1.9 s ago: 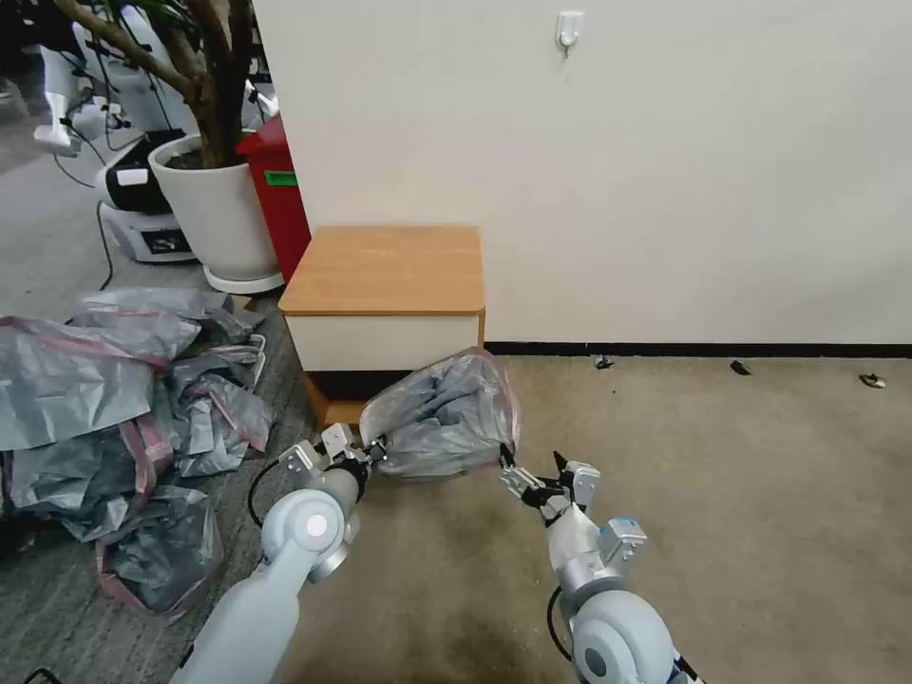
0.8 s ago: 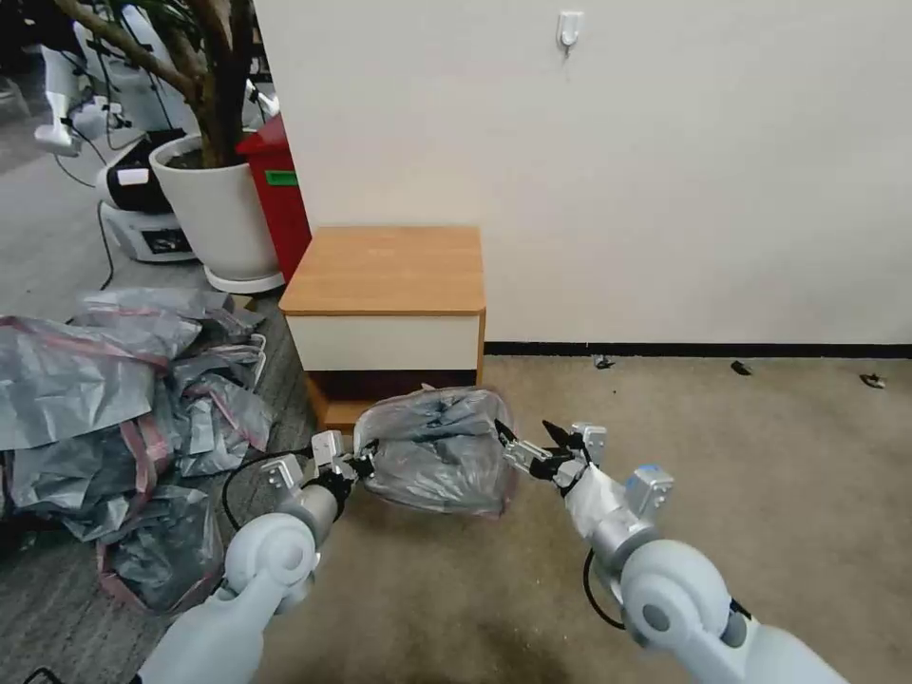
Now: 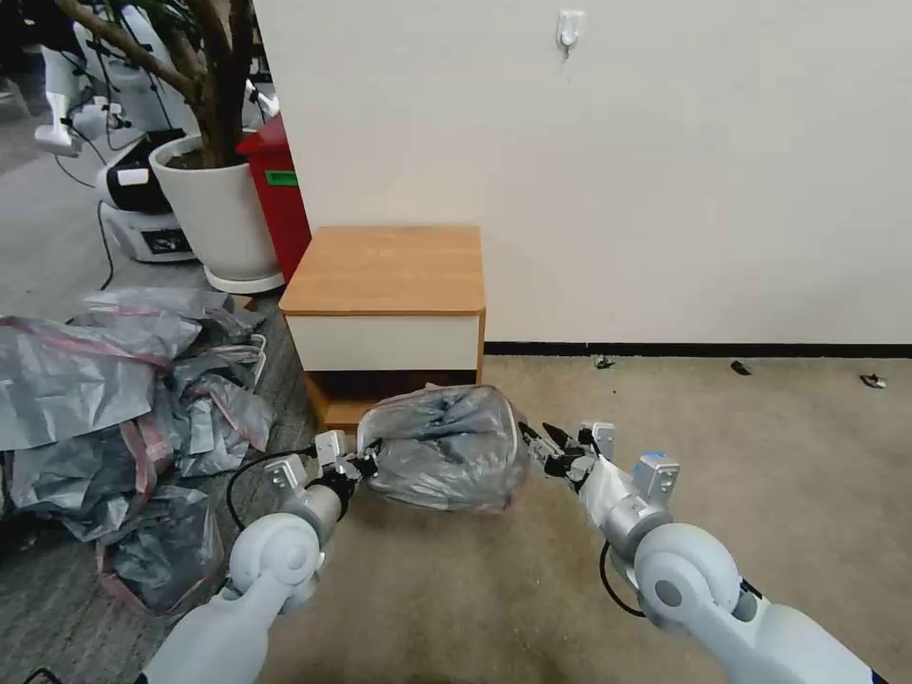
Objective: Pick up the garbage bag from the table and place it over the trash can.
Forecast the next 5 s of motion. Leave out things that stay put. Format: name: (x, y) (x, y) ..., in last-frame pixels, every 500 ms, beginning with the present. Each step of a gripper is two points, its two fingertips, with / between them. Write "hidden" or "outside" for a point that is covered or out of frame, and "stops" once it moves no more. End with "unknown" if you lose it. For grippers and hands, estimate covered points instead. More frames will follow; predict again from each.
gray garbage bag: (445, 447) (447, 452) (453, 458) (461, 466) (463, 473) (465, 476) (468, 467) (468, 461) (466, 459) (457, 462) (457, 458)
white trash can: (440, 453) (443, 456) (450, 462) (458, 468) (461, 476) (463, 479) (466, 471) (466, 465) (465, 464) (456, 467) (455, 463)
robot's left gripper: (379, 442)/(381, 441) (381, 443)/(382, 443) (387, 445)/(388, 445) (396, 450)/(397, 450) (399, 463)/(400, 463) (402, 459)/(403, 458) (406, 449)/(408, 449) (408, 450)/(410, 449) (406, 455)/(409, 454) (396, 458)/(398, 458) (395, 450)/(396, 449)
robot's right gripper: (546, 427)/(522, 426) (546, 428)/(525, 428) (549, 435)/(528, 437) (539, 447)/(535, 448) (537, 448)/(537, 448) (533, 461)/(533, 461) (531, 460)/(531, 460) (530, 457)/(530, 458) (531, 449)/(531, 449) (549, 443)/(526, 448) (575, 440)/(527, 451)

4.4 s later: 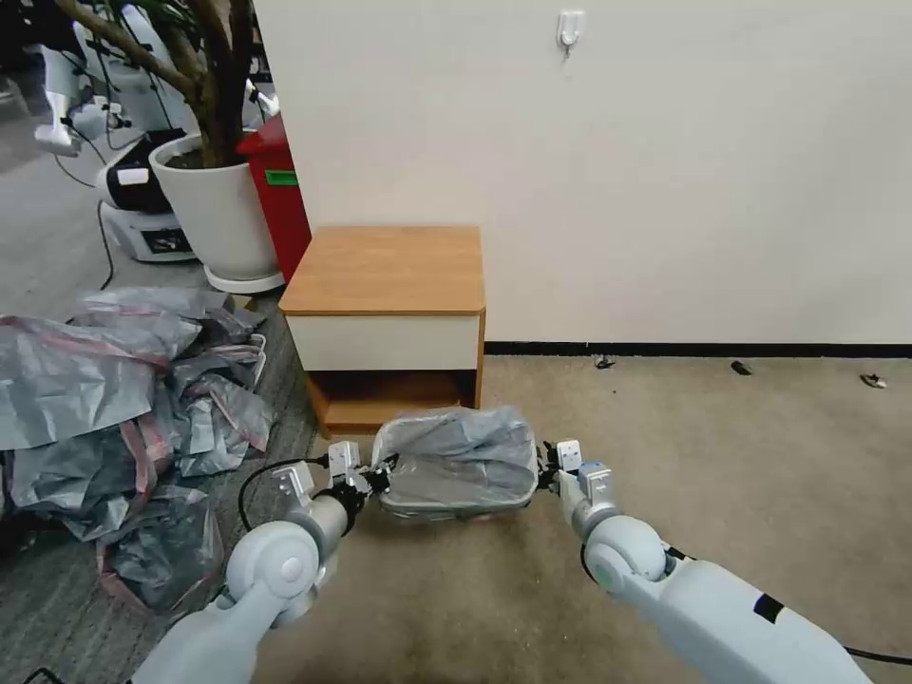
gray garbage bag: (457, 463) (457, 458) (457, 454) (454, 458) (444, 452) (433, 443) (442, 435) (466, 445) (479, 459) (486, 464) (496, 469)
white trash can: (456, 467) (455, 464) (453, 461) (450, 461) (442, 455) (433, 447) (441, 441) (465, 449) (477, 463) (484, 468) (495, 473)
robot's left gripper: (397, 458)/(398, 457) (395, 450)/(396, 450) (395, 450)/(396, 449) (390, 450)/(392, 450) (377, 446)/(379, 446) (372, 432)/(373, 432) (382, 417)/(383, 417) (406, 427)/(407, 428) (416, 435)/(417, 436) (424, 438)/(425, 438) (431, 443)/(432, 444)
robot's right gripper: (545, 443)/(527, 447) (572, 441)/(528, 451) (576, 436)/(526, 446) (587, 432)/(538, 443) (596, 430)/(548, 444) (572, 388)/(542, 418) (507, 416)/(504, 422) (471, 465)/(471, 465) (471, 475)/(471, 476) (478, 463)/(478, 463) (485, 467)/(485, 467)

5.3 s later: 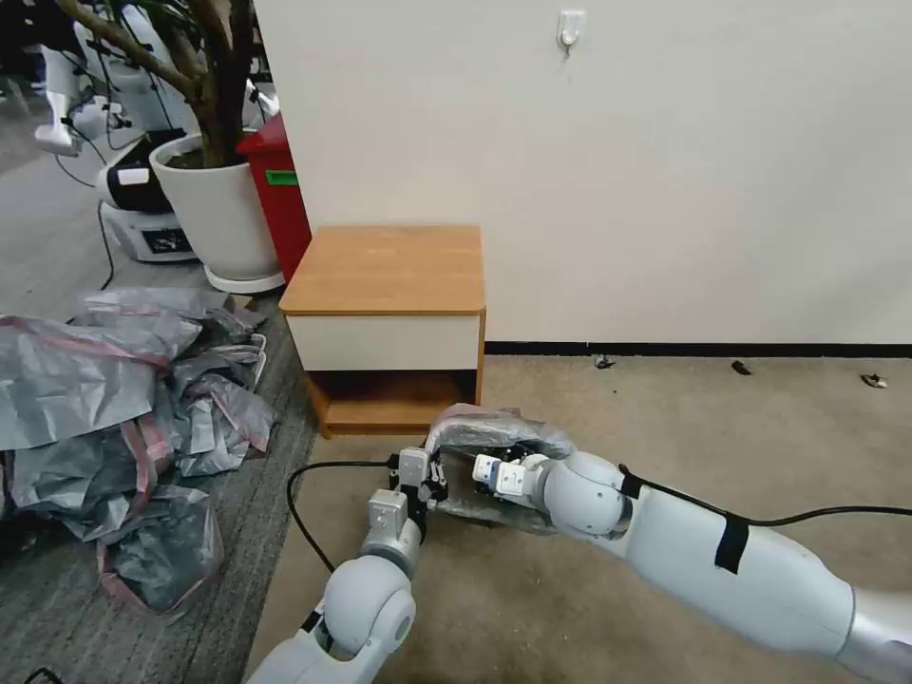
gray garbage bag: (500, 470) (510, 475) (515, 476) (517, 477) (515, 475) (518, 484) (518, 490) (515, 493) (510, 494) (503, 494) (496, 491)
white trash can: (499, 474) (509, 479) (513, 481) (515, 481) (512, 479) (515, 489) (515, 495) (513, 498) (508, 498) (502, 498) (494, 495)
robot's left gripper: (437, 444)/(438, 445) (447, 446)/(448, 446) (451, 446)/(453, 447) (453, 446)/(454, 446) (442, 447)/(443, 447) (447, 453)/(448, 453) (451, 458)/(453, 458) (447, 462)/(448, 462) (439, 468)/(440, 467) (430, 469)/(432, 469) (427, 468)/(428, 468)
robot's right gripper: (485, 470)/(485, 470) (492, 482)/(492, 482) (496, 476)/(496, 476) (499, 474)/(499, 474) (497, 471)/(497, 471) (486, 483)/(486, 483) (480, 485)/(479, 486) (481, 486)/(481, 486) (475, 486)/(475, 486) (467, 484)/(467, 484) (479, 465)/(479, 465)

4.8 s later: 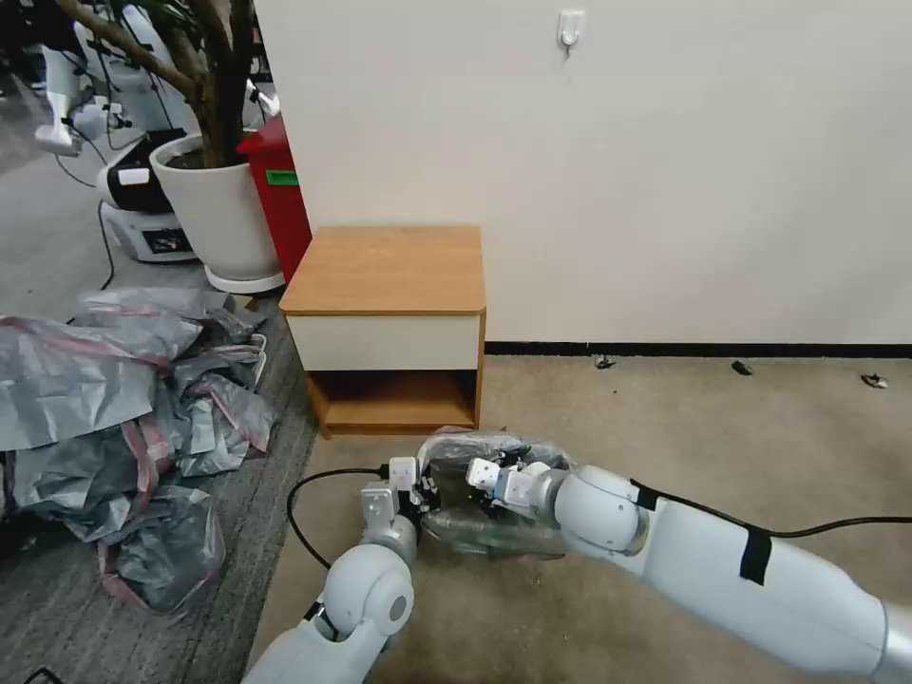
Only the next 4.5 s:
robot's left gripper: (427, 468)/(429, 468) (421, 467)/(423, 467) (423, 487)/(424, 487) (420, 508)/(422, 508) (413, 504)/(426, 500) (402, 484)/(447, 470) (339, 406)/(399, 405) (217, 402)/(298, 398) (262, 448)/(335, 444) (266, 449)/(339, 444)
robot's right gripper: (469, 471)/(469, 471) (531, 404)/(531, 404) (647, 332)/(646, 332) (672, 357)/(627, 367) (691, 368)/(610, 384) (689, 376)/(609, 391) (700, 374)/(622, 382) (703, 394)/(626, 401) (671, 412)/(600, 421) (657, 416)/(588, 423)

